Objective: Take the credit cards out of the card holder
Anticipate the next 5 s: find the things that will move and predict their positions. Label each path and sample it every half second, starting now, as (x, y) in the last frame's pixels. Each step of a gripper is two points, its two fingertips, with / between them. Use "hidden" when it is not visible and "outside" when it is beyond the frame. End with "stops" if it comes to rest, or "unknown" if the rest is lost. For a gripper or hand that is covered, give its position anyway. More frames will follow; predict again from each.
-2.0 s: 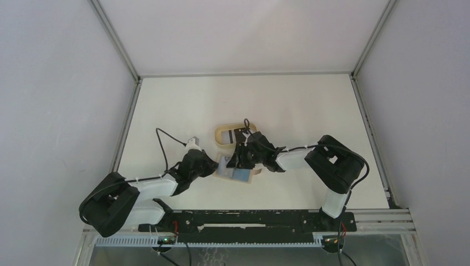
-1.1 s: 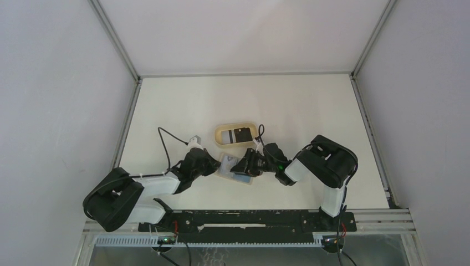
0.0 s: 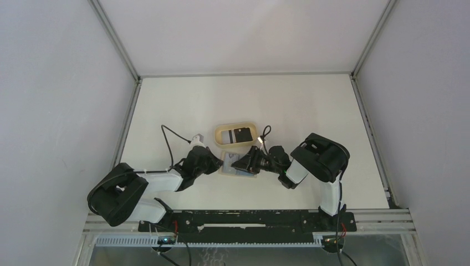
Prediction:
silver credit card: (231, 162) (232, 162) (232, 162) (231, 162) (233, 162) (235, 162) (238, 162) (242, 162) (250, 161) (240, 150) (229, 139)
robot's right gripper: (232, 163)/(235, 165) (237, 161)/(241, 163) (233, 158)/(239, 160) (231, 159)/(235, 161) (228, 161)/(232, 164) (236, 164)/(239, 167) (242, 166)/(244, 167) (248, 166)/(248, 166) (256, 165)/(256, 165) (242, 139)/(242, 139) (230, 138)/(230, 138)

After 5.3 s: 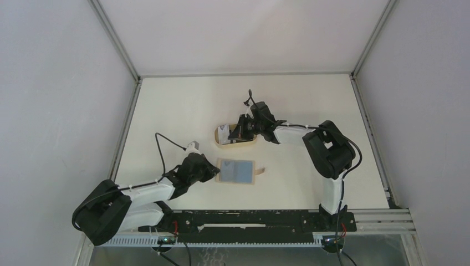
tan card holder with blue sleeves: (236, 171) (236, 171) (235, 172) (231, 176) (229, 177) (228, 177) (228, 177) (228, 176) (228, 175) stops
silver credit card: (227, 170) (227, 170) (226, 172) (223, 175) (221, 176) (220, 176) (220, 177) (220, 177) (220, 176) stops
robot's left gripper: (218, 170)/(218, 170) (218, 170)/(218, 170) (217, 171)/(217, 171) (213, 174)/(213, 174) stops
robot's right gripper: (229, 138)/(229, 138) (232, 138)/(232, 138) (230, 137)/(234, 138) (226, 131)/(233, 130) (228, 162)/(235, 161) (216, 170)/(228, 166) (212, 172)/(228, 166) (214, 174)/(230, 165) (220, 175)/(236, 165) (226, 173)/(243, 163) (235, 163)/(252, 155)

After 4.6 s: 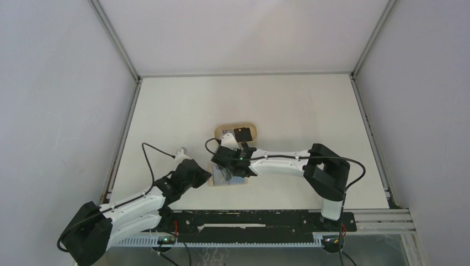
tan card holder with blue sleeves: (228, 174) (229, 172) (230, 169) (232, 167) stops
silver credit card: (220, 175) (221, 172) (222, 170) (224, 168) stops
robot's right gripper: (232, 170)/(249, 161) (225, 167)/(241, 160) (217, 175)/(228, 174) (221, 166)/(232, 167) (220, 166)/(231, 167) (222, 166)/(230, 170) (221, 164)/(228, 169) (222, 162)/(230, 167) (224, 160)/(233, 165) (222, 160)/(233, 164) (221, 161)/(229, 166)

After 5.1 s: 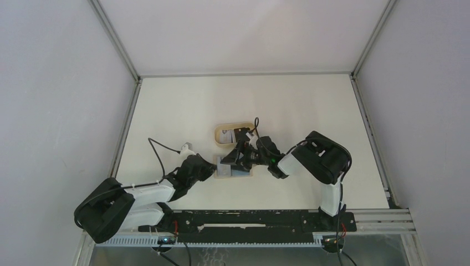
silver credit card: (225, 166) (225, 166) (225, 166) (227, 165) (229, 165) (229, 164) (229, 164) (229, 153) (228, 143) (228, 136) (228, 137)
robot's right gripper: (221, 162)/(229, 167) (221, 164)/(228, 169) (216, 161)/(224, 166) (222, 161)/(229, 166) (227, 159)/(232, 164) (230, 160)/(231, 161) (233, 163)/(233, 163) (251, 156)/(251, 156) (234, 127)/(234, 127) (230, 138)/(230, 138) (230, 135)/(233, 136)

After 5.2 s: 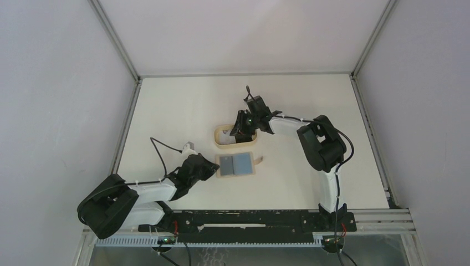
tan card holder with blue sleeves: (235, 165) (235, 165) (235, 165) (232, 168) (226, 172) stops
black credit card: (226, 165) (226, 165) (226, 165) (223, 168) (217, 171) (216, 171) (216, 172) stops
robot's left gripper: (217, 167)/(217, 167) (217, 167)/(217, 167) (217, 167)/(217, 167) (212, 171)/(212, 171) (209, 169)/(209, 169) (209, 168)/(209, 168) (209, 169)/(209, 169) (208, 170)/(208, 170) (207, 173)/(207, 173) stops
robot's right gripper: (231, 135)/(235, 136) (230, 135)/(235, 135) (231, 135)/(236, 135) (223, 121)/(233, 120) (225, 166)/(234, 163) (216, 171)/(226, 168) (212, 173)/(223, 169) (212, 176)/(223, 170) (221, 174)/(233, 168) (233, 170)/(246, 163) (237, 161)/(251, 156)

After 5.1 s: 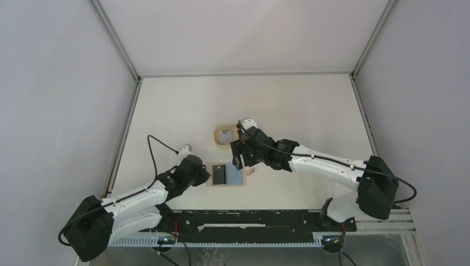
black credit card: (219, 174) (222, 172) (222, 172) (222, 172) (220, 172) (219, 172) (220, 172) (223, 171) (224, 170) (227, 170) (233, 170)
robot's right gripper: (235, 161)/(249, 156) (217, 169)/(226, 166) (220, 171)/(230, 171) (221, 167)/(231, 169) (217, 167)/(226, 171) (213, 171)/(221, 174) (213, 169)/(221, 173) (218, 166)/(224, 171) (224, 170)/(226, 172) (229, 172)/(229, 172) (242, 171)/(242, 171)

